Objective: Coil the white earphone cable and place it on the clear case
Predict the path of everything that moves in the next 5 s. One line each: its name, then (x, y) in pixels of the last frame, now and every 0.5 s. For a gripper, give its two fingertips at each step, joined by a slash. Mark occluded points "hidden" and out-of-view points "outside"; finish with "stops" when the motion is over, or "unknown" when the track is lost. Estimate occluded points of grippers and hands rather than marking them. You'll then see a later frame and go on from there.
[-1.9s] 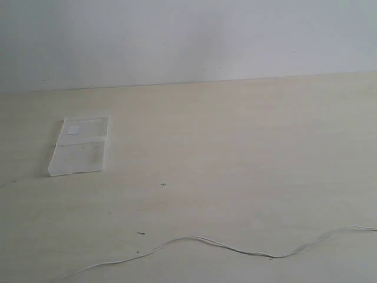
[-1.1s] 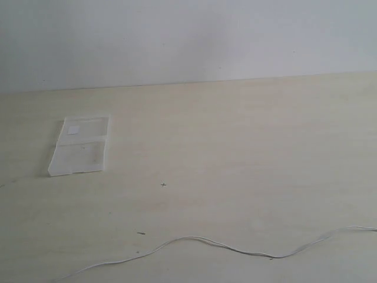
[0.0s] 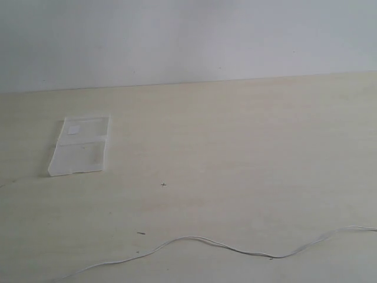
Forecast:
robot's right gripper: outside outside outside outside (297, 133)/(304, 127) (188, 208)/(199, 192) (171, 239)/(177, 221) (167, 254)/(170, 228) (169, 253)/(173, 227) (169, 251)/(172, 236) (177, 248)/(178, 247)

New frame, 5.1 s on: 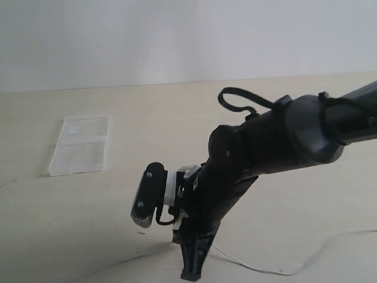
white earphone cable: (220, 252) (188, 180) (161, 138) (143, 141) (138, 143) (137, 140) (136, 141) (134, 145) (134, 136) (151, 147) (115, 139)
robot's left gripper: outside outside outside outside outside outside outside outside outside outside (29, 85)/(35, 97)
robot's right gripper: (178, 243)/(178, 242) (130, 117)/(130, 116) outside outside stops

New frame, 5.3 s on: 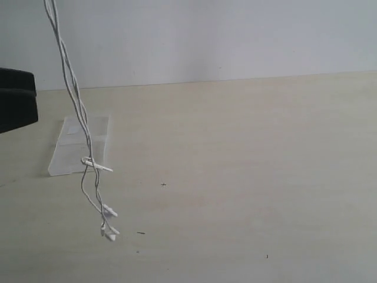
white earphone cable: (85, 130) (141, 136) (94, 139) (103, 126) (109, 122) (113, 122) (119, 126) (108, 121) (88, 106) (94, 101) (84, 116)
robot's left gripper: (39, 85)/(42, 108) (68, 84)/(71, 111) (110, 87)/(115, 114) (125, 105)/(128, 111) (115, 81)/(131, 103) (128, 90)/(138, 105) (131, 95)/(132, 97) (121, 89)/(122, 90) (88, 78)/(90, 79) (48, 72)/(50, 74) (28, 64)/(30, 66)
robot's right gripper: outside outside outside outside outside outside outside outside outside outside (212, 87)/(212, 87)

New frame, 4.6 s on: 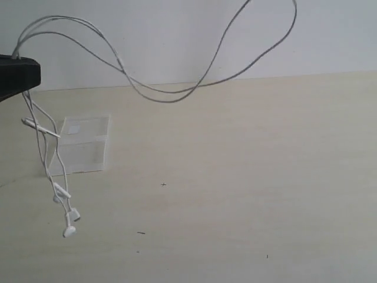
white earphone cable: (97, 100) (80, 120) (56, 128) (44, 130) (43, 134) (28, 126) (23, 129) (25, 130) (32, 133) (28, 142) (21, 150)
robot's left gripper: (38, 69)/(40, 71) (27, 63)/(29, 64) (25, 61)/(27, 62) (6, 46)/(8, 47) outside outside stops
robot's right gripper: outside (214, 111)/(217, 110) (192, 138)/(225, 114) (145, 135)/(175, 104) (86, 149)/(120, 118) (67, 169)/(95, 132) (26, 157)/(68, 111) (1, 168)/(47, 115) outside/(29, 133) outside/(11, 121) outside

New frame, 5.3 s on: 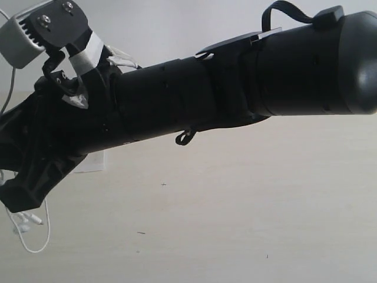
white earphone cable: (20, 150) (29, 156) (38, 162) (47, 168) (64, 177) (73, 181) (70, 181) (70, 191) (42, 230) (29, 220) (22, 198)
robot's left gripper: outside outside outside outside outside outside outside outside outside outside (4, 115)/(8, 119)
robot's right gripper: outside outside outside (10, 153)/(11, 152) (32, 171)/(33, 169) (60, 182)/(61, 180) (59, 174)/(60, 172) (60, 178)/(61, 177) (18, 229)/(19, 227) outside outside

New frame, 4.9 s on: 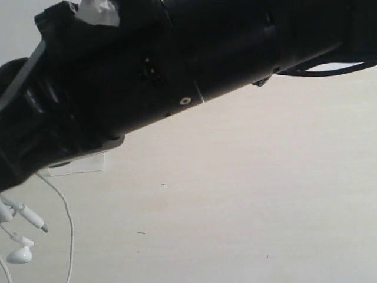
white earphone cable: (24, 203) (19, 183) (15, 164) (15, 154) (15, 143) (31, 135) (61, 127) (83, 122) (87, 121) (56, 105) (54, 99)
robot's left gripper: outside (13, 125)/(16, 129) (14, 124)/(17, 127) (14, 123)/(17, 126) (11, 127)/(16, 134) outside outside outside stops
robot's right gripper: outside outside outside outside outside outside (45, 82)/(46, 81) (70, 110)/(70, 110) (100, 105)/(100, 104) (44, 81)/(44, 81) (30, 75)/(31, 75)

